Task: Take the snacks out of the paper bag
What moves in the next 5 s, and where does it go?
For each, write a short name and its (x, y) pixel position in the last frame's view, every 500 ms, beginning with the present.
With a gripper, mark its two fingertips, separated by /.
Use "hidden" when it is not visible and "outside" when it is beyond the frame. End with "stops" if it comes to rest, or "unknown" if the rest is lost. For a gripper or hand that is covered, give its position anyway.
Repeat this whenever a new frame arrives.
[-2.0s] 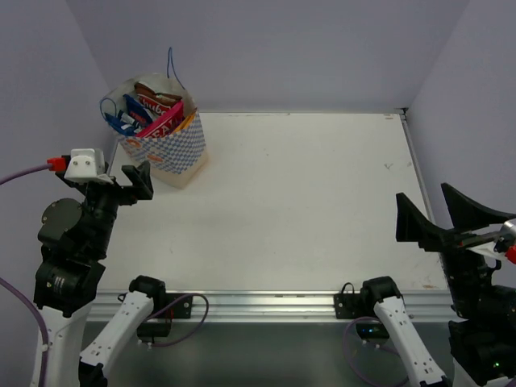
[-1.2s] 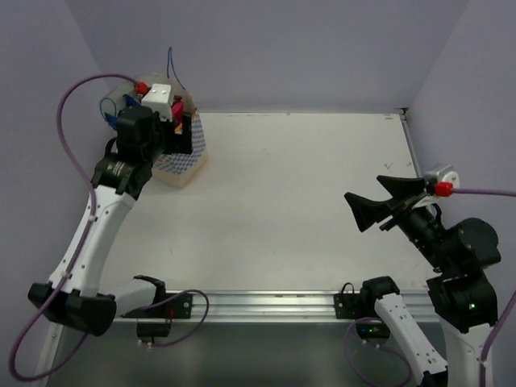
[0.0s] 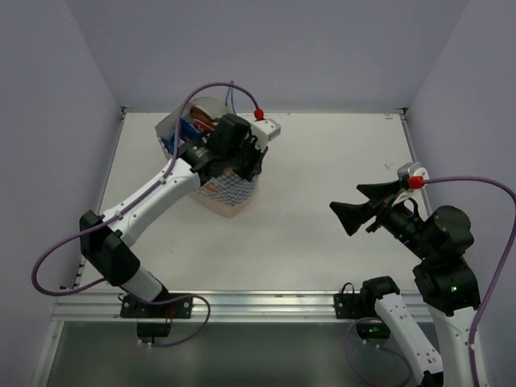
blue checkered paper bag: (211, 158) (245, 169) (245, 169) (245, 169) (240, 164) (229, 158) (221, 159) (223, 163) stops
small dark blue Burts crisp packet: (192, 131) (239, 140) (239, 140) (239, 140) (243, 138) (241, 137) (235, 144) (236, 149) (236, 149) (237, 148) (269, 129)
brown Chuba cassava chips bag: (208, 123) (262, 143) (262, 143) (262, 143) (263, 143) (254, 152) (240, 167) (240, 174) (239, 175) (239, 175) (241, 168)
blue and white snack bag: (185, 138) hidden (227, 145) (227, 145) (230, 140) (231, 131) (229, 132) (232, 136) stops
blue Doritos bag: (175, 145) (215, 147) (215, 147) (215, 147) (215, 140) (216, 128) (221, 126) (225, 129) stops
pink-red REAL crisps bag: hidden (245, 173) (245, 173) (241, 173) (235, 169) (224, 163) (217, 171) (220, 176) stops
orange snack bag: (228, 171) (246, 191) (246, 191) (245, 191) (236, 186) (217, 178) (200, 181) (201, 185) stops
small purple snack packet: hidden (248, 185) (246, 185) (246, 185) (238, 180) (222, 173) (208, 177) (210, 181) stops
robot's left gripper: (259, 170)/(259, 170) (227, 181)/(252, 192) (186, 164)/(213, 161) (199, 153)/(201, 152) (192, 141)/(192, 141) (196, 105)/(196, 105) (210, 124)/(210, 124) (219, 130)/(219, 130) (219, 130)/(219, 130) stops
robot's right gripper: (331, 201)/(356, 185) (332, 201)/(357, 185) (332, 202)/(357, 185) (333, 204)/(358, 187) (329, 203)/(352, 185) (293, 175)/(315, 158) (243, 155)/(266, 153) (228, 149)/(250, 156) (226, 154)/(243, 163) (233, 154)/(233, 154) (268, 126)/(268, 126)

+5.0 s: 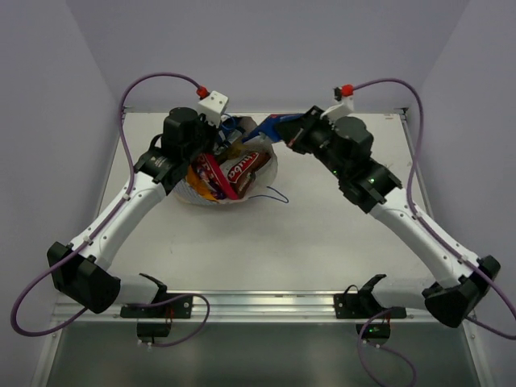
small dark blue Burts crisp packet: (271, 128) (303, 120) (302, 163) (305, 167) (305, 167) (305, 167) hidden (305, 167) stops
brown Chuba cassava chips bag: (241, 168) (241, 168) (241, 168) (241, 168) (240, 168) (241, 168) (245, 162) (295, 118) (312, 104) (311, 132) (319, 136)
blue and white snack bag: (229, 139) (229, 139) (229, 139) (229, 139) (229, 141) (229, 142) (224, 142) (226, 155) stops
blue Doritos bag: (222, 131) (222, 131) (222, 131) (222, 132) (221, 133) (221, 134) (218, 137) (214, 143) stops
robot's left gripper: (214, 130)/(214, 130) (214, 130)/(214, 130) (215, 131)/(215, 131) (215, 133)/(215, 133) (216, 134)/(216, 134) (215, 137)/(215, 137) (210, 136)/(210, 136) (206, 138)/(206, 138) stops
robot's right gripper: (275, 124)/(275, 124) (305, 116)/(305, 116) (305, 160)/(322, 171) (283, 154)/(307, 165) (242, 172)/(265, 184) (245, 174)/(245, 174) (256, 164)/(257, 164) (317, 126)/(317, 126) (330, 110)/(330, 110) (334, 122)/(349, 133) (335, 117)/(361, 130)

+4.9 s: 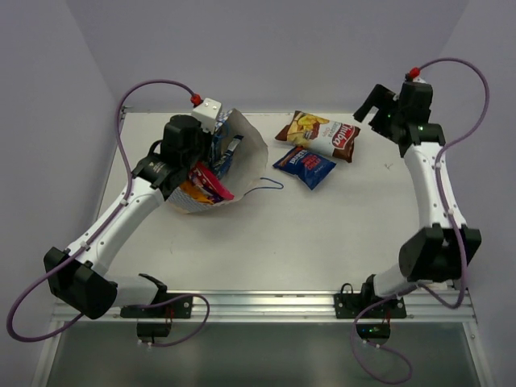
blue and white snack bag: (227, 156) (227, 156) (223, 156) (227, 154) (302, 119) (376, 145) (379, 176) (380, 200) stops
robot's right gripper: (355, 115)/(380, 129) (249, 144)/(273, 154) (219, 158)/(238, 168) (225, 153)/(225, 153) (292, 119)/(292, 119) (373, 138)/(374, 139) (370, 172)/(374, 186) (380, 167)/(391, 191) (263, 134)/(285, 144) (210, 150)/(235, 156) (217, 154)/(219, 155)

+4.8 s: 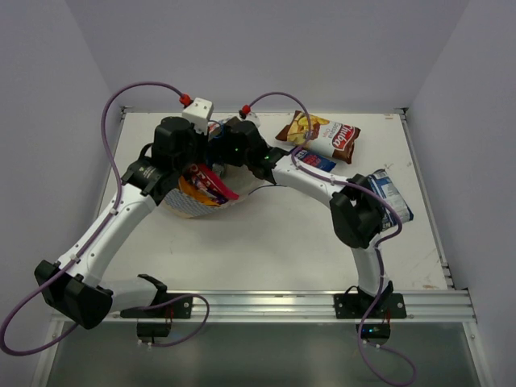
blue Doritos bag: (213, 149) (218, 147) (269, 123) (309, 166) (310, 189) (309, 194) stops
pink-red REAL crisps bag: (211, 182) (209, 185) (206, 183) (203, 180) (206, 162) (209, 157) (210, 158) (211, 159) (211, 155) (247, 131) (347, 108)
robot's left gripper: (205, 142)/(205, 142) (198, 144)/(198, 144) (191, 145)/(191, 145) (185, 139)/(185, 139) (181, 133)/(181, 133) (185, 134)/(185, 134) (187, 135)/(187, 135) (190, 138)/(190, 138) (187, 139)/(187, 139) (175, 138)/(175, 138) (172, 138)/(172, 138)
robot's right gripper: (210, 151)/(222, 155) (224, 147)/(225, 147) (279, 119)/(279, 119) (329, 161)/(330, 161) (320, 190)/(323, 193) (319, 151)/(341, 154) (224, 161)/(244, 148) (215, 167)/(232, 155) (219, 160)/(220, 160) (247, 121)/(247, 121) (371, 92)/(371, 93)

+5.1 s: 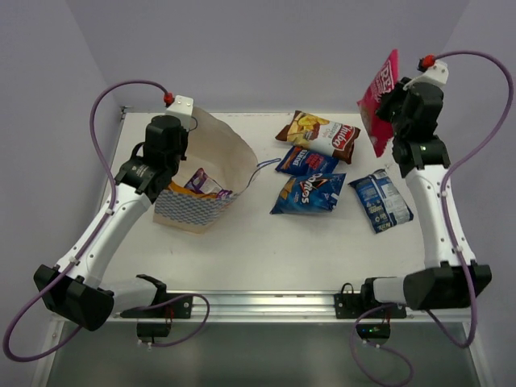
blue checkered paper bag: (203, 170) (203, 170) (205, 170) (217, 172) (218, 174) (216, 177) (215, 177) (210, 179) (211, 180) (204, 176) (196, 174)
pink-red REAL crisps bag: (380, 103) (377, 145) (382, 150) (390, 152) stops
orange snack bag: (189, 192) (190, 192) (191, 192) (195, 190) (199, 193) (193, 191) (193, 192) (209, 183) (232, 155) (273, 129) (282, 144)
small purple snack packet: (206, 187) (206, 187) (207, 187) (218, 192) (223, 196) (222, 195) (221, 196) (212, 194) (209, 192) (208, 191) (201, 188)
robot's left gripper: (173, 138)/(173, 138) (175, 139)/(175, 139) (179, 137)/(179, 137) (189, 128)/(189, 128) (189, 122)/(189, 122) (190, 133)/(190, 133) (190, 134)/(190, 134) (183, 138)/(183, 138) (174, 138)/(174, 138) (160, 140)/(160, 140) (152, 142)/(152, 142)
robot's right gripper: (384, 96)/(384, 96) (380, 124)/(381, 124) (393, 136)/(409, 156) (328, 132)/(354, 139) (204, 182)/(226, 169) (185, 196)/(206, 183) (191, 195)/(195, 193) (209, 177)/(210, 176) (230, 134)/(231, 134) (277, 106)/(277, 106) (333, 116)/(333, 116)

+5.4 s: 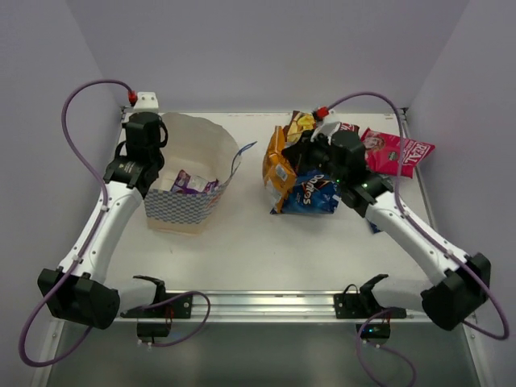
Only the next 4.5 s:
blue checkered paper bag: (190, 173) (190, 171) (194, 173) (198, 174) (203, 182) (207, 189) (206, 187) (205, 184) (204, 182) (198, 181)
orange snack bag: (278, 169) (253, 155) (271, 162) (280, 165) (281, 163) stops
small purple snack packet: (193, 185) (188, 182) (190, 184) (193, 187) (196, 193) (198, 199) (193, 198) (195, 199) (195, 199) (198, 175)
robot's left gripper: (137, 139)/(137, 139) (140, 136)/(140, 136) (149, 136)/(149, 136) (171, 128)/(171, 128) (195, 143)/(195, 143) (195, 150)/(195, 150) (190, 145)/(190, 145) (196, 149)/(196, 149) (196, 151)/(196, 151) (181, 149)/(181, 149)
robot's right gripper: (283, 150)/(283, 150) (253, 138)/(254, 138) (286, 116)/(308, 120) (223, 167)/(244, 154) (200, 235)/(215, 217) (209, 202)/(230, 190) (198, 207)/(220, 196) (188, 204)/(209, 191) (194, 197)/(194, 197) (205, 180)/(206, 180)

